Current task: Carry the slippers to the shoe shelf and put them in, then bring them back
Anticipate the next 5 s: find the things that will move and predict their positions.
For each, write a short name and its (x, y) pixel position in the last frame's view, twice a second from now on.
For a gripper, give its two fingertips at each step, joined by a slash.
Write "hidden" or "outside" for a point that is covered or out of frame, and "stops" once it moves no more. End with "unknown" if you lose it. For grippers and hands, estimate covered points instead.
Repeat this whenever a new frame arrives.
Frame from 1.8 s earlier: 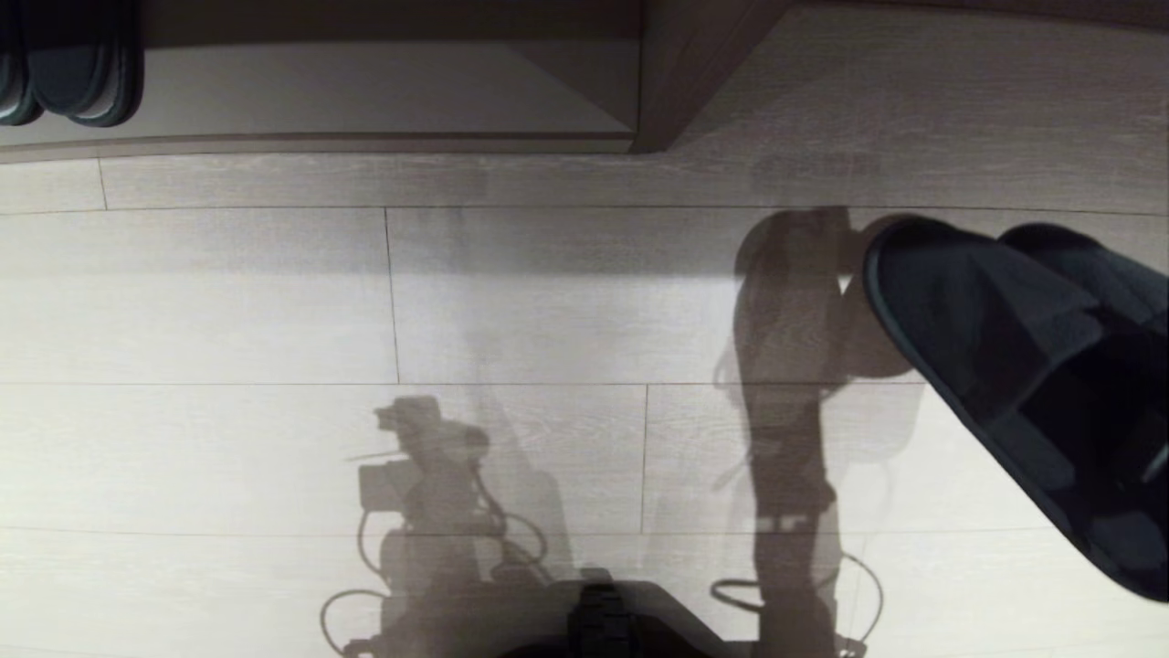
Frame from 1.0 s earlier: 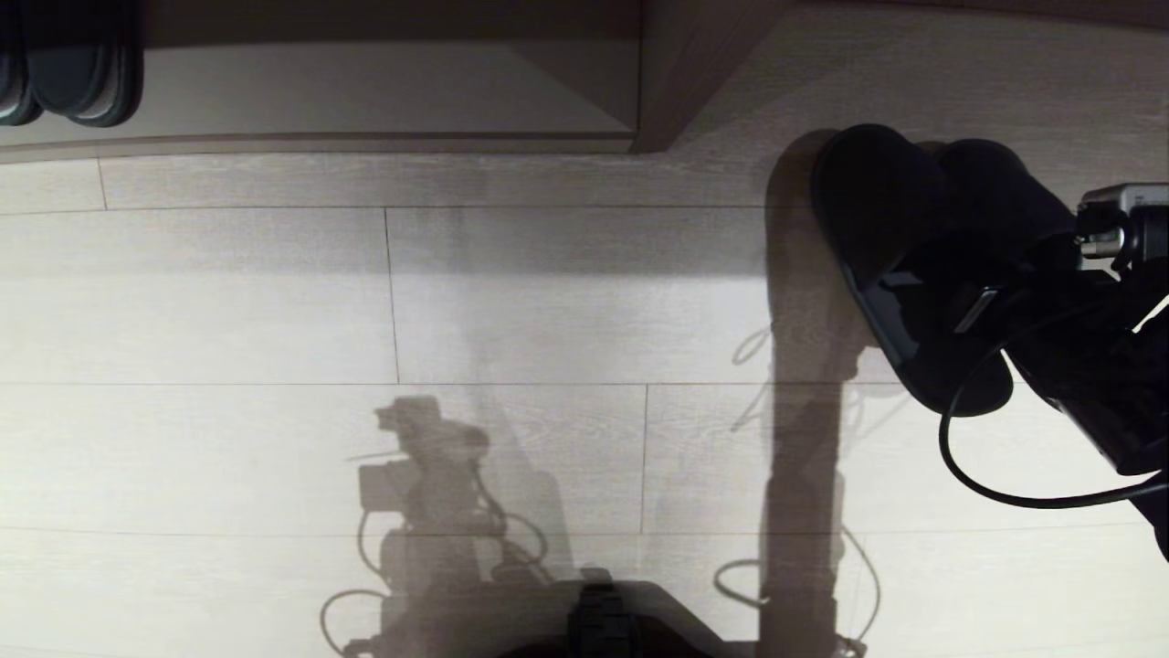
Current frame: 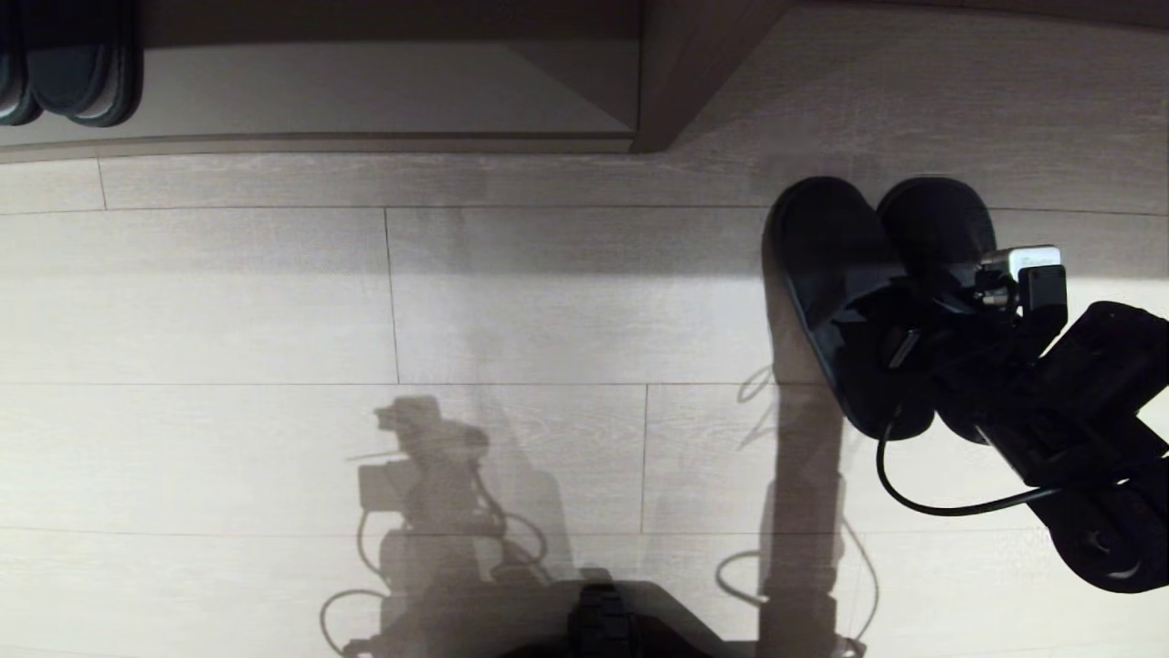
dark gray slipper: (851, 305) (850, 326) (833, 329) (821, 341) (809, 353) (814, 326) (810, 309) stops
dark gray slipper: (953, 307) (944, 323) (913, 316) stops
robot's right gripper: (891, 293)/(893, 292) (888, 312)/(891, 311) (870, 319)/(908, 316) (855, 343)/(926, 337) (847, 353)/(928, 344) (849, 335)/(931, 328) (851, 341)/(934, 336) (849, 348)/(936, 331) (953, 334)/(972, 330) (1156, 391)/(1160, 390) outside

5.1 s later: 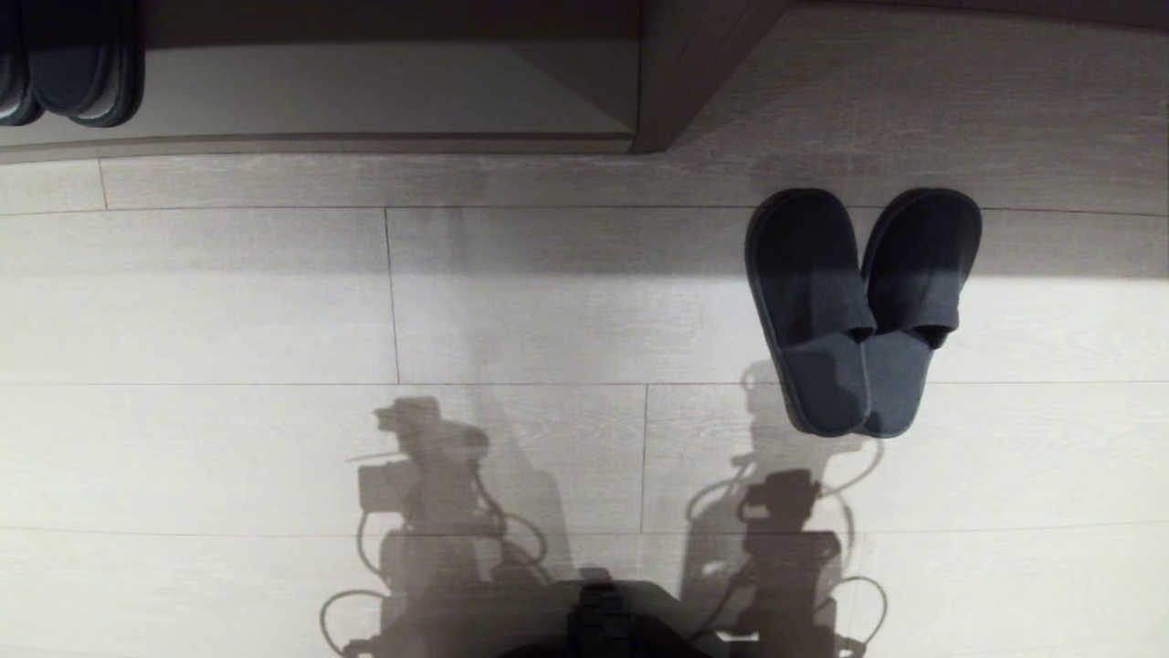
dark gray slipper: (809, 307) (809, 307) (788, 329) (765, 353) (749, 379) (738, 403) (728, 427) (720, 451) (713, 475) (709, 500) (706, 526)
dark gray slipper: (915, 307) (915, 307) (882, 330) (846, 355) (823, 379) (805, 403) (790, 427) (779, 451) (769, 475) (762, 500) (758, 526)

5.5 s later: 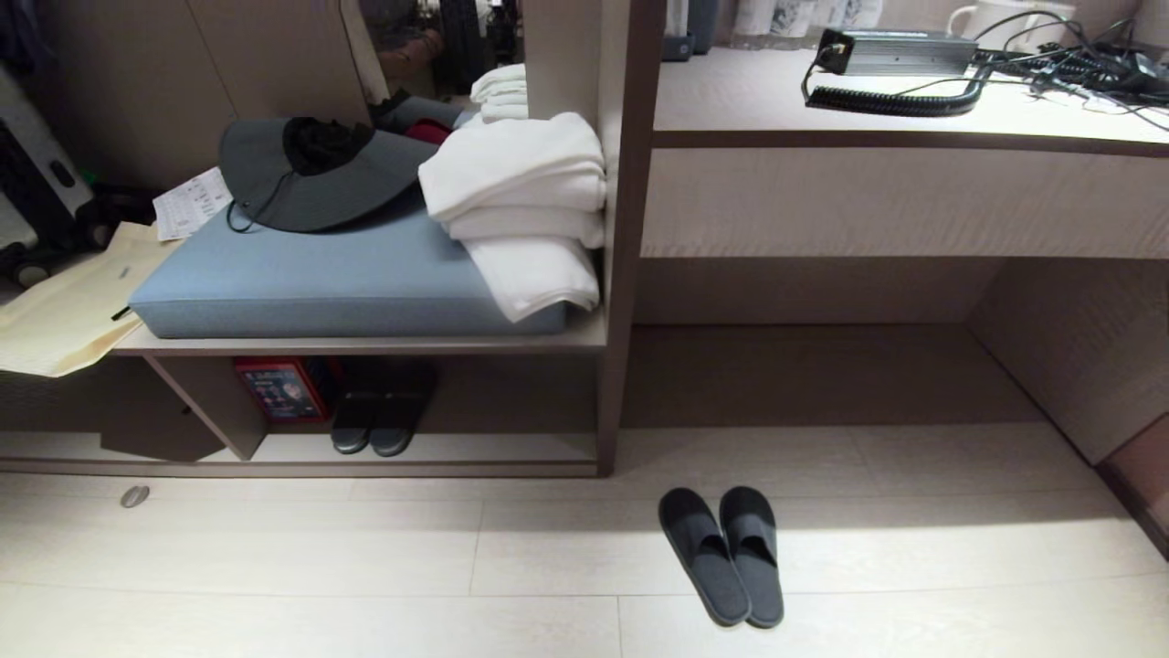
dark gray slipper: (703, 554) (701, 582) (699, 606) (703, 610) (733, 608) (777, 607) (822, 601) (863, 594) (876, 593) (877, 581) (857, 547)
dark gray slipper: (753, 554) (749, 582) (749, 605) (754, 608) (780, 606) (825, 603) (868, 598) (907, 591) (919, 590) (919, 579) (897, 545)

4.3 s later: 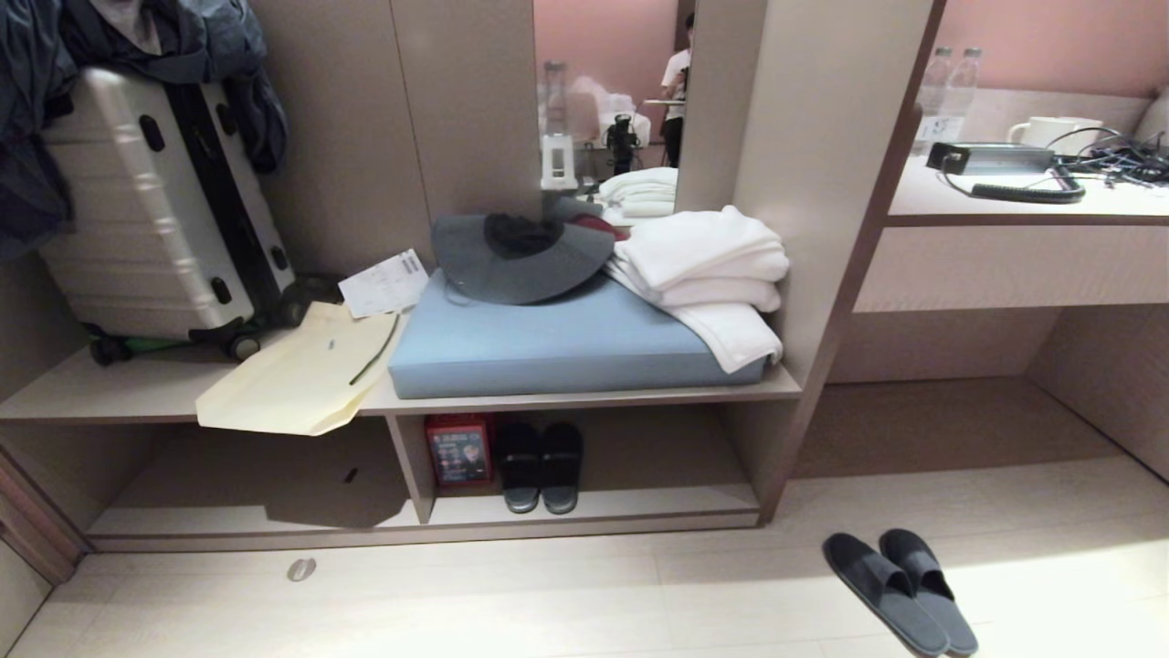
dark gray slipper: (884, 592) (863, 558) (843, 524) (825, 491) (808, 462) (794, 438) (782, 415) (772, 393) (763, 378) (753, 365) (745, 352)
dark gray slipper: (926, 590) (904, 556) (883, 522) (862, 490) (844, 461) (829, 436) (813, 415) (802, 393) (792, 377) (781, 364) (772, 351)

